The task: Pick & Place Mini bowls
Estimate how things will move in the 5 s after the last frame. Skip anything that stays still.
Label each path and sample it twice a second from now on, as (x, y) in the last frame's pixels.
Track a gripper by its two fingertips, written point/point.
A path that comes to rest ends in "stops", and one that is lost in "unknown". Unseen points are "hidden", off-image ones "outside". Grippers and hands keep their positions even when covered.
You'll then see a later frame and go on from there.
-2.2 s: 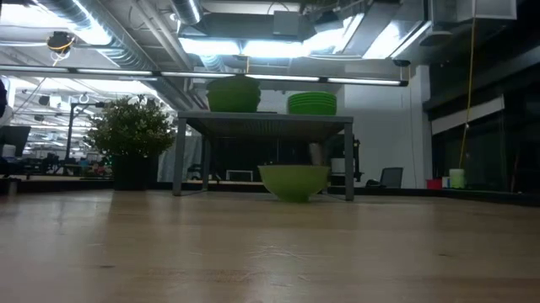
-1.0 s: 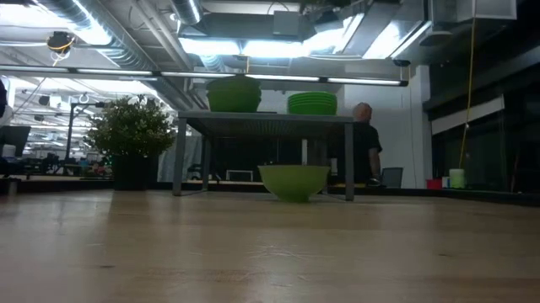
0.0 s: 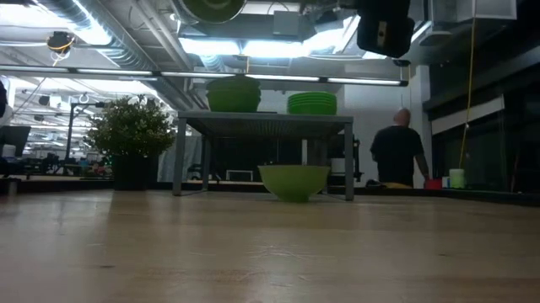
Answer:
green mini bowl: (213, 1) (225, 4) (224, 23) (231, 63) (232, 73) (232, 76) (234, 76) (235, 79) stops
robot's left gripper: outside outside (236, 30)/(236, 30) (236, 71)/(236, 71) (237, 84)/(237, 84) (238, 83)/(238, 82) (242, 72)/(243, 70) (242, 54)/(244, 51) (243, 18)/(243, 11) outside (204, 14)/(197, 3)
robot's right gripper: outside/(342, 7) outside/(335, 16) outside/(332, 21) (336, 5)/(338, 35) (334, 7)/(337, 36) (334, 7)/(337, 37) (334, 7)/(337, 37) (331, 10)/(335, 39) (321, 27)/(324, 49) (306, 106)/(312, 111) (307, 161)/(313, 155)

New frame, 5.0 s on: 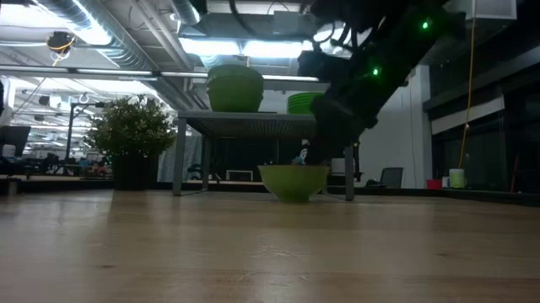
green mini bowl: (294, 182) (294, 182) (294, 182) (296, 177) (280, 143) (260, 103) (239, 65) (222, 38) (202, 31) (181, 51) (166, 62)
robot's left gripper: (204, 14)/(197, 3) (200, 20)/(193, 9) (200, 20)/(193, 9) (201, 20)/(194, 8) (200, 18)/(190, 8) (203, 3)/outside (197, 17)/outside outside outside (153, 1)/outside (140, 38)/(138, 36)
robot's right gripper: (307, 161)/(313, 155) (288, 159)/(293, 151) (288, 177)/(292, 172) (288, 174)/(288, 174) (258, 135)/(258, 136) (263, 72)/(263, 74) outside outside outside outside outside

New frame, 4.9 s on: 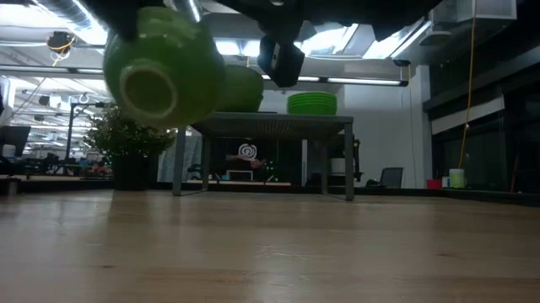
green mini bowl: (165, 67) (176, 35) (200, 6) (226, 3) (236, 26) (237, 53) (234, 63) (235, 69) (235, 72) stops
robot's left gripper: (135, 45)/(132, 42) (149, 29)/(147, 27) outside outside (243, 27)/(242, 27) (242, 54)/(242, 53) (241, 67)/(241, 66) (242, 71)/(242, 69) (239, 57)/(238, 55) (231, 22)/(231, 18) outside
robot's right gripper: outside outside/(239, 2) (259, 19)/(259, 56) (241, 47)/(246, 76) (237, 56)/(243, 82) (246, 73)/(253, 96) (246, 73)/(253, 96) (247, 73)/(254, 97) (247, 73)/(254, 97) (245, 76)/(253, 99) (239, 69)/(247, 92)

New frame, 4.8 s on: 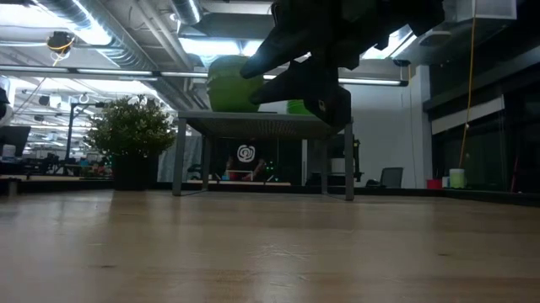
robot's left gripper: (230, 2)/outside outside outside outside outside outside (140, 37)/(131, 25) (140, 69)/(134, 59) stops
robot's right gripper: (244, 76)/(252, 98) (241, 57)/(244, 80) (306, 44)/(296, 70) (392, 51)/(380, 70) (429, 40)/(413, 57) (443, 26)/(426, 43) (441, 41)/(426, 56) (448, 66)/(434, 79) (428, 80)/(419, 89) stops

